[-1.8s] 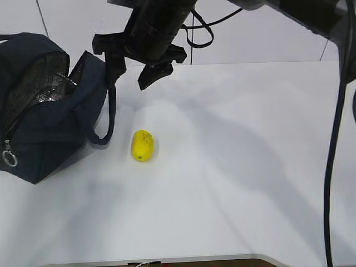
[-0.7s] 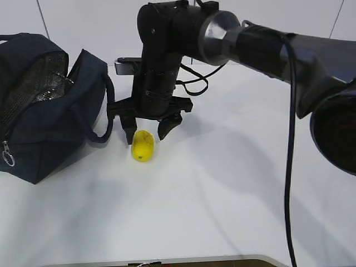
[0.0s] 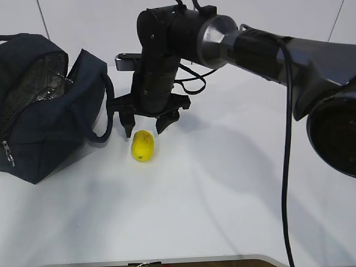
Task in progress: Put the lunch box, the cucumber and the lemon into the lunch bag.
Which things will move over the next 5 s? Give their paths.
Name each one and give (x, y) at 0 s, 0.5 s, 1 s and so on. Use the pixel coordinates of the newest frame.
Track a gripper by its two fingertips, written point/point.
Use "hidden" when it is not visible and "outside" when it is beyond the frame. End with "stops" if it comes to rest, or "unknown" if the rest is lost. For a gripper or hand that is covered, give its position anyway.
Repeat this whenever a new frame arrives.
yellow lemon: (142, 146) (144, 145) (145, 145) (146, 145) (147, 145) (149, 145) (140, 128) (105, 91) (65, 69) (48, 83) (31, 106)
robot's right gripper: (129, 133)/(156, 130) (129, 143)/(155, 139) (132, 146)/(158, 142) (132, 146)/(158, 142) (134, 146)/(156, 142) (138, 147)/(155, 144) (131, 133)/(147, 131) (103, 93)/(122, 94) (41, 49)/(64, 58) (43, 60)/(65, 70) (39, 61)/(70, 76)

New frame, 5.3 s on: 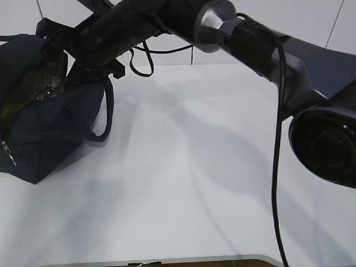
yellow lemon: (13, 115) (12, 116) (11, 116) (11, 116) (11, 116) (11, 116) (16, 116) (29, 111) hidden hidden hidden
navy lunch bag: (44, 107) (44, 107) (44, 107) (44, 107) (44, 107) (44, 107) (44, 107) (50, 104) (73, 91) (103, 86) (134, 90)
robot's left gripper: outside outside outside outside outside outside outside (7, 66)/(7, 66) (30, 55)/(30, 55) (65, 42)/(65, 41) (108, 45)/(108, 45)
robot's right gripper: (38, 64)/(70, 78) (44, 68)/(77, 76) (79, 64)/(112, 68) (78, 87)/(110, 93) (78, 91)/(110, 97) (82, 90)/(105, 95) (87, 87)/(99, 89) (102, 91)/(103, 91) (116, 57)/(117, 57) (145, 33)/(145, 33) (179, 49)/(179, 48)

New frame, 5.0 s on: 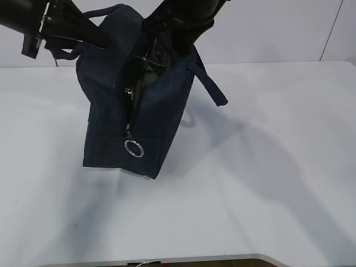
navy lunch bag: (137, 91) (145, 92) (162, 107) (171, 114) (172, 117) (174, 120) stops
robot's left gripper: (109, 45)/(110, 45) (117, 44)/(117, 44) (144, 70)/(144, 70) (151, 83)/(151, 83) (149, 86)/(152, 83) (147, 90)/(156, 81) (129, 80)/(137, 70) (88, 83)/(99, 77) (47, 68)/(61, 65) (8, 72)/(24, 70) outside
robot's right gripper: (179, 48)/(180, 48) (187, 44)/(187, 44) (198, 65)/(199, 65) (201, 63)/(201, 63) (198, 64)/(203, 60) (195, 61)/(207, 52) (203, 28)/(216, 19) outside (244, 7)/outside (250, 46)/(267, 37) (243, 115)/(257, 107)

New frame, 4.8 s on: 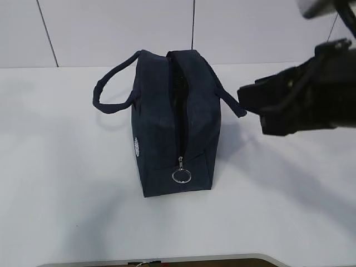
robot's right gripper: (241, 99)/(256, 91) (247, 128)/(260, 120) (241, 132)/(254, 124) (222, 161)/(233, 150) (197, 188)/(206, 178) (201, 194)/(211, 185) (187, 198)/(201, 185) (177, 185)/(191, 173) (167, 184)/(180, 171) (162, 191)/(175, 179) (164, 189)/(177, 177)

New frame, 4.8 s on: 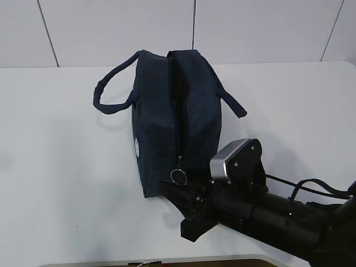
navy lunch bag: (175, 122) (175, 122) (175, 122) (176, 120) (175, 120) (176, 121) (176, 120) (172, 117) (169, 114) stops
robot's left gripper: outside outside outside outside outside outside outside outside (19, 168)/(37, 177) (68, 162)/(84, 170) (112, 156)/(128, 166)
robot's right gripper: (163, 189)/(177, 177) (168, 185)/(174, 179) (172, 181)/(172, 181) (175, 172)/(175, 172) (181, 172)/(181, 172) (189, 167)/(190, 167) (191, 163)/(191, 163) (180, 141)/(180, 141) (173, 115)/(173, 115) (167, 103)/(167, 103) (164, 107)/(164, 106)

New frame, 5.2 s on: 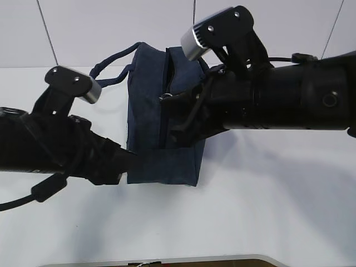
navy lunch bag: (166, 114) (167, 117) (167, 118) (166, 121) (165, 125) (164, 128) (162, 131) (159, 134) (158, 136) stops
robot's left gripper: (125, 150)/(142, 159) (144, 137)/(158, 144) (154, 143)/(155, 143) (151, 154)/(152, 154) (153, 158)/(154, 158) (146, 160)/(147, 161) (134, 176)/(135, 176) (133, 179)/(134, 179) (133, 179)/(134, 179) (128, 168)/(140, 173) (113, 131)/(129, 133)
robot's right gripper: (164, 107)/(164, 107) (160, 104)/(160, 104) (160, 98)/(160, 98) (162, 82)/(162, 82) (159, 63)/(159, 63) (155, 50)/(155, 50) (150, 52)/(151, 51) (154, 49)/(154, 49) (150, 39)/(150, 39) (142, 41)/(142, 41) (136, 45)/(137, 45)

